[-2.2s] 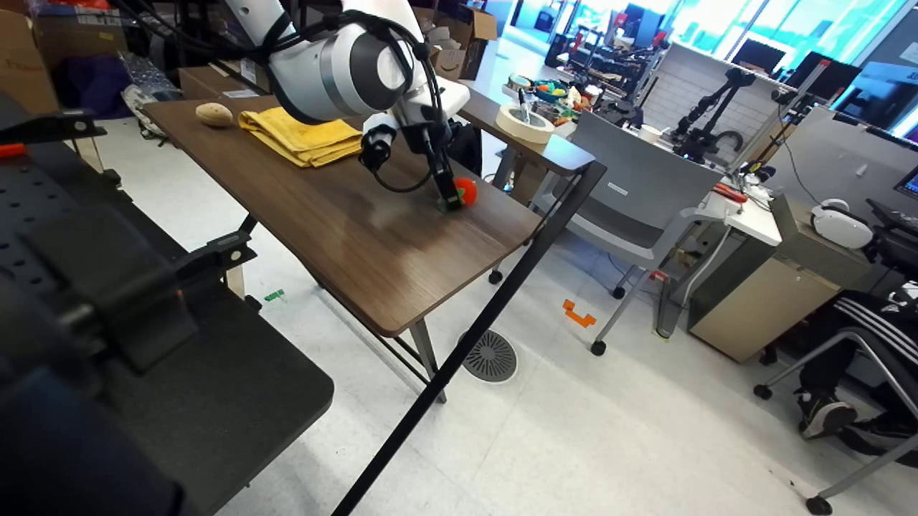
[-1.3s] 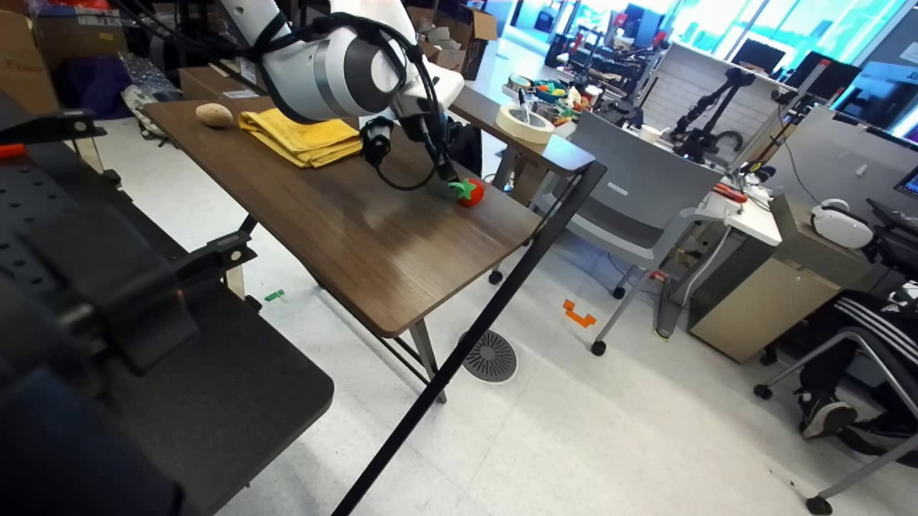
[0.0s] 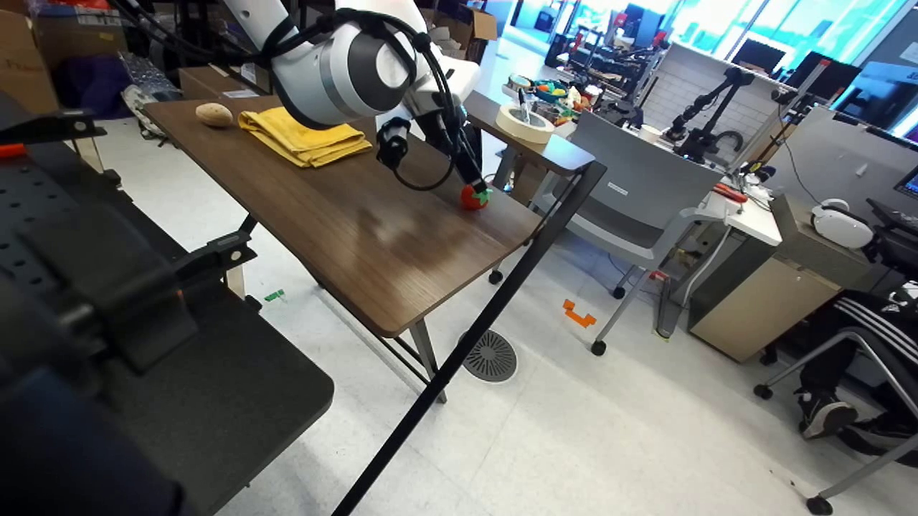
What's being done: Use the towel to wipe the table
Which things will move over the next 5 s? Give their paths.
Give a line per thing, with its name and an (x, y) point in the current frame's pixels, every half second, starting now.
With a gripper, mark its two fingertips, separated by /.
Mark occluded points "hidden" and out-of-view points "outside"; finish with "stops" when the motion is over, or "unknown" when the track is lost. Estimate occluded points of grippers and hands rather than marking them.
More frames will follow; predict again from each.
red toy vegetable with green stem: (475, 196) (474, 196) (474, 196) (471, 195) (444, 167) (416, 140) (378, 117) (333, 97) (319, 95) (331, 102) (335, 107)
gripper: (483, 188)/(471, 163) (471, 203)/(461, 180) (475, 204)/(467, 179) (480, 205)/(475, 183) (479, 198)/(477, 188) (438, 161)/(434, 152) (364, 101)/(357, 92) (335, 97)/(328, 90) (326, 106)/(320, 99) (340, 109)/(332, 100) (362, 109)/(345, 90)

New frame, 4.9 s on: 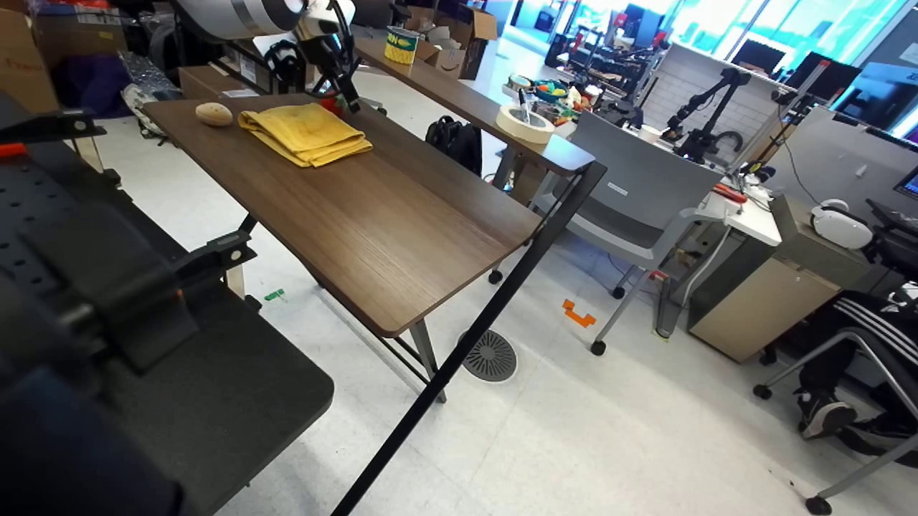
folded yellow towel: (304, 135) (304, 135) (304, 135) (304, 135) (304, 135) (358, 153) (427, 183) (401, 170) (406, 175) (449, 207) (421, 198)
gripper: (356, 112)/(341, 95) (370, 99)/(345, 81) (355, 117)/(322, 101) (326, 132)/(289, 112) (324, 139)/(289, 116) (364, 176)/(338, 151) (437, 210)/(418, 185) (411, 193)/(387, 169) (419, 200)/(396, 178) (465, 238)/(447, 214) (432, 217)/(406, 195)

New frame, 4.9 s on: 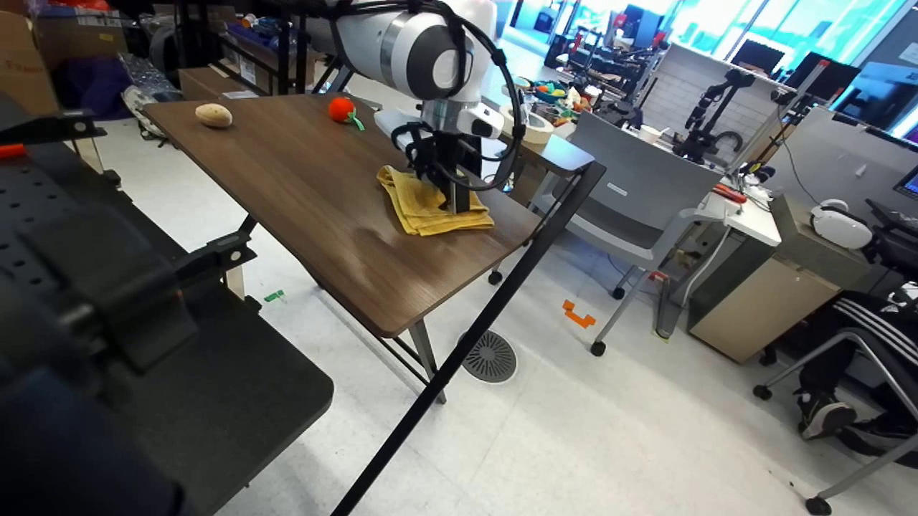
folded yellow towel: (433, 202) (389, 188) (403, 205) (431, 226) (365, 201) (329, 199) (373, 232) (363, 223) (323, 194) (343, 209) (386, 253)
gripper: (447, 226)/(423, 203) (391, 197)/(357, 179) (416, 219)/(384, 200) (458, 252)/(430, 229) (387, 219)/(352, 198) (321, 205)/(279, 184) (412, 257)/(375, 234) (403, 249)/(367, 225) (318, 196)/(278, 173) (371, 230)/(334, 208) (412, 270)/(374, 248)

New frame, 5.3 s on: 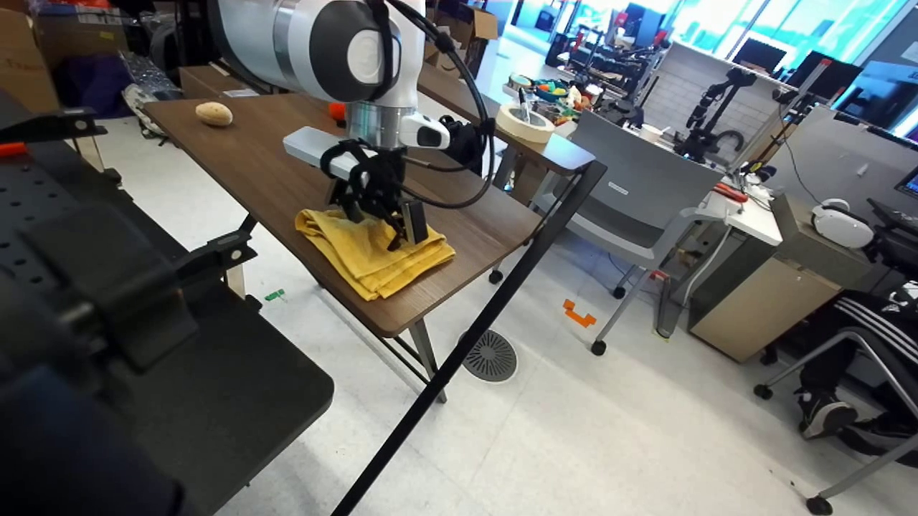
folded yellow towel: (374, 251) (289, 195) (344, 178) (394, 192) (365, 168) (368, 163) (359, 153) (350, 144) (354, 148) (370, 165) (383, 179)
gripper: (396, 262)/(354, 242) (307, 206)/(261, 187) (363, 196)/(330, 174) (415, 221)/(390, 197) (362, 184)/(336, 160) (399, 199)/(376, 175) (437, 221)/(417, 195) (371, 174)/(349, 150) (389, 181)/(369, 158) (438, 216)/(418, 191) (396, 195)/(365, 173)

